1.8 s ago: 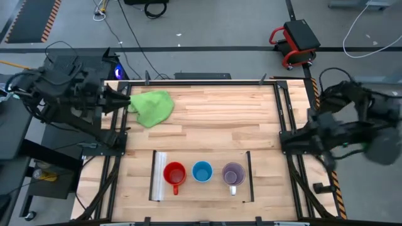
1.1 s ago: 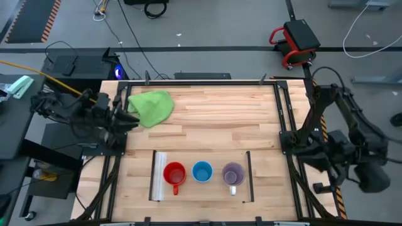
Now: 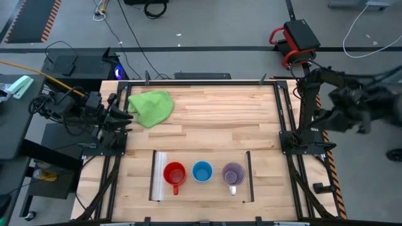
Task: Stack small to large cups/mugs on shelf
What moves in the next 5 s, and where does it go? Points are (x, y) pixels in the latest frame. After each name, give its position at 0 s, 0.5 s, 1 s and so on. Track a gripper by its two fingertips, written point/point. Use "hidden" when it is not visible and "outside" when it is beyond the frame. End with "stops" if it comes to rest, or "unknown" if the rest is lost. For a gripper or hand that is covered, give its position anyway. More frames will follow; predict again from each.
robot's left gripper: (134, 118)/(133, 121) (134, 118)/(133, 121) (129, 114)/(128, 117) (127, 113)/(125, 116) (113, 104)/(111, 107) (102, 98)/(99, 101) (101, 99)/(98, 101) (110, 104)/(108, 107) (112, 106)/(110, 109) (115, 108)/(113, 111) (116, 106)/(114, 109)
robot's right gripper: (311, 129)/(307, 128) outside outside (386, 144)/(377, 142) (373, 143)/(366, 141) (359, 145)/(354, 143) (347, 145)/(342, 142) (325, 151)/(321, 147) (307, 150)/(303, 146) (305, 144)/(301, 139) (310, 141)/(306, 136)

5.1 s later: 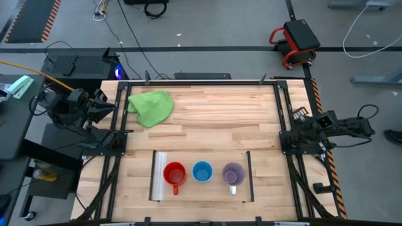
robot's left gripper: (115, 105)/(113, 108) (118, 108)/(116, 111) (119, 108)/(117, 111) (120, 111)/(119, 115) (129, 121)/(127, 124) (134, 132)/(131, 135) (141, 139)/(139, 142) (150, 140)/(149, 143) (155, 138)/(154, 141) (156, 133)/(156, 137) (156, 129)/(156, 132)
robot's right gripper: (315, 141)/(312, 136) (320, 142)/(317, 138) (343, 149)/(342, 145) (344, 150)/(343, 146) (338, 144)/(335, 140) (321, 134)/(317, 130) (290, 125)/(287, 121) (272, 130)/(269, 126) (258, 136)/(256, 132) (253, 124)/(252, 120) (252, 123)/(252, 119)

